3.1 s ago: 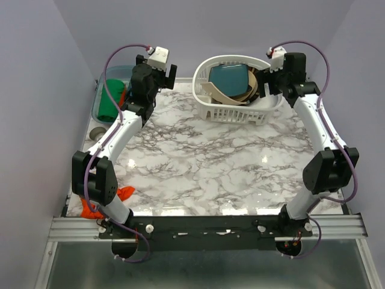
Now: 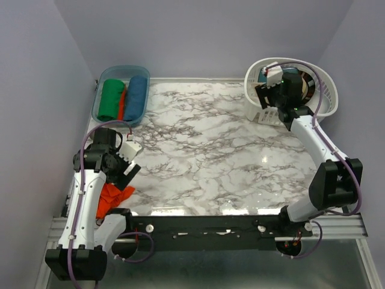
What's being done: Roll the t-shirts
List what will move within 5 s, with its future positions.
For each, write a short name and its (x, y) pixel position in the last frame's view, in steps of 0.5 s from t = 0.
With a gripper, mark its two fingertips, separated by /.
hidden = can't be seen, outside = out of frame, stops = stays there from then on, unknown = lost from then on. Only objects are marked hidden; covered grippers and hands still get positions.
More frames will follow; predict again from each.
orange t-shirt: (103, 200) (103, 199) (105, 197) (128, 164) (168, 123) (178, 134) (173, 165) (170, 169) stops
robot's left gripper: (108, 171)/(124, 185) (102, 185)/(115, 202) (116, 177)/(116, 177) (126, 117)/(126, 117) (145, 61)/(145, 61) (153, 68)/(153, 68) (135, 166)/(135, 166) (127, 170)/(136, 178) (126, 168)/(135, 175) stops
robot's right gripper: (264, 97)/(282, 89) (247, 109)/(263, 99) (249, 109)/(265, 98) (252, 110)/(269, 99) (250, 114)/(266, 101) (237, 136)/(247, 120) (222, 139)/(228, 126) (195, 139)/(197, 128) (191, 144)/(192, 136) (190, 150)/(192, 143) (190, 148)/(191, 147)

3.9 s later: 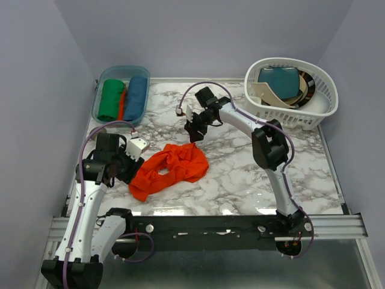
orange t-shirt: (170, 169) (170, 169) (170, 169) (178, 163) (196, 148) (204, 143) (206, 143) (203, 140) (210, 107) (210, 135) (202, 169)
robot's left gripper: (126, 168)/(135, 175) (126, 167)/(135, 174) (125, 167)/(134, 174) (131, 161)/(139, 168) (140, 140)/(149, 150) (162, 164)/(167, 174) (164, 171)/(166, 177) (144, 128)/(144, 128) (128, 90)/(128, 90) (133, 130)/(133, 130) (139, 146)/(148, 158)
robot's right gripper: (191, 142)/(192, 134) (191, 149)/(192, 142) (190, 149)/(191, 147) (192, 124)/(192, 124) (216, 84)/(216, 84) (223, 100)/(223, 100) (224, 98)/(224, 98) (243, 85)/(243, 85) (283, 59)/(283, 59) (279, 108)/(279, 108) (258, 135)/(269, 124)

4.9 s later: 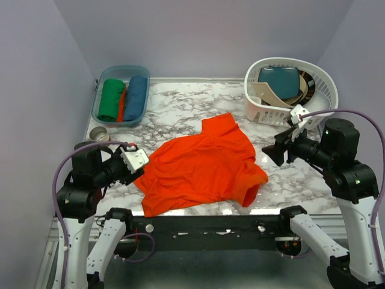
orange t-shirt: (202, 169) (203, 171) (204, 173) (206, 178) (209, 180) (212, 181) stops
robot's left gripper: (137, 152)/(145, 166) (141, 139)/(151, 146) (126, 148)/(136, 153) (127, 144)/(137, 148) (131, 140)/(141, 145) stops
robot's right gripper: (262, 146)/(274, 135) (238, 128)/(246, 121) (239, 149)/(242, 141) (255, 178)/(254, 171) (259, 148)/(262, 141) (253, 130)/(258, 124) (234, 155)/(235, 150) (222, 161)/(220, 156) (235, 145)/(237, 138) (242, 143)/(246, 137) (244, 142)/(248, 135)

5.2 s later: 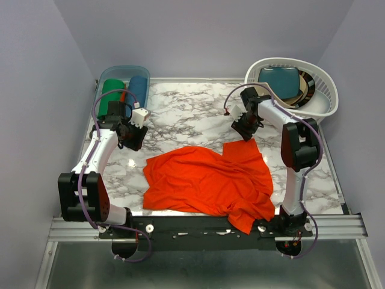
orange t-shirt: (212, 182) (212, 182) (212, 182) (212, 180) (213, 178) (213, 178) (212, 166) (209, 143) (212, 121) (210, 135) (228, 178)
robot's left gripper: (131, 142)/(141, 147) (131, 142)/(141, 147) (131, 143)/(141, 149) (131, 145)/(143, 152) (139, 156)/(147, 161) (143, 157)/(150, 161) (148, 158)/(148, 158) (134, 100)/(134, 100) (110, 93)/(110, 93) (78, 108)/(78, 108) (67, 130)/(67, 130)
robot's right gripper: (246, 141)/(250, 134) (252, 144)/(256, 138) (251, 144)/(252, 143) (253, 124)/(253, 124) (254, 132)/(254, 132) (253, 132)/(253, 132) (255, 131)/(255, 131) (279, 89)/(279, 89) (317, 73)/(317, 73) (357, 88)/(357, 88) outside

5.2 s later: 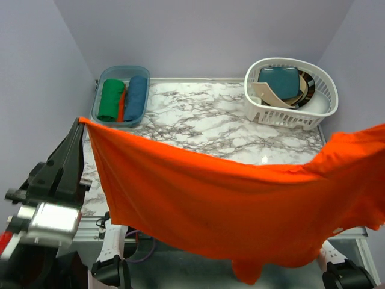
orange t-shirt: (236, 196) (213, 192) (200, 175) (199, 153) (193, 142) (202, 133) (214, 181) (213, 202) (208, 213) (201, 195) (195, 180)
robot's left gripper: (81, 113)/(81, 113) (128, 123)/(128, 123) (139, 119)/(139, 119) (138, 111)/(138, 111) (128, 94)/(128, 94) (103, 99)/(103, 99) (63, 171)/(63, 171) (98, 132)/(98, 132) (139, 156)/(139, 156) (130, 139)/(130, 139) (125, 130)/(125, 130)
robot's right gripper: outside (263, 113)/(263, 113) (237, 89)/(237, 89) (239, 83)/(239, 83) (247, 75)/(247, 75) (291, 81)/(291, 81) outside (318, 110)/(318, 110) (245, 133)/(245, 133) (232, 109)/(232, 109) (223, 104)/(223, 104)

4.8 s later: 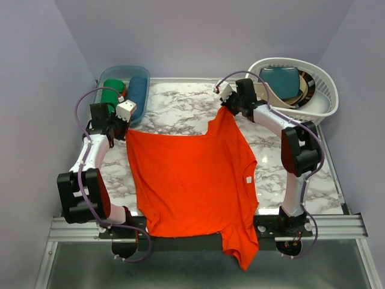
orange t-shirt: (196, 182) (192, 176) (190, 172) (190, 172) (191, 173) (190, 176) (191, 179) (192, 182) stops
robot's left gripper: (126, 130)/(126, 130) (121, 126)/(121, 126) (120, 122)/(120, 122) (120, 123)/(120, 123) (123, 136)/(123, 136) (119, 141)/(119, 141) (123, 155)/(123, 155) (125, 169)/(125, 169) (126, 173)/(126, 173) (124, 174)/(127, 177) (120, 150)/(128, 154)
robot's right gripper: (227, 106)/(227, 106) (223, 103)/(223, 103) (226, 102)/(226, 102) (233, 101)/(233, 101) (239, 111)/(239, 111) (246, 120)/(246, 120) (252, 137)/(252, 137) (255, 145)/(255, 145) (255, 150)/(255, 150) (256, 162)/(259, 158) (240, 145)/(243, 139)

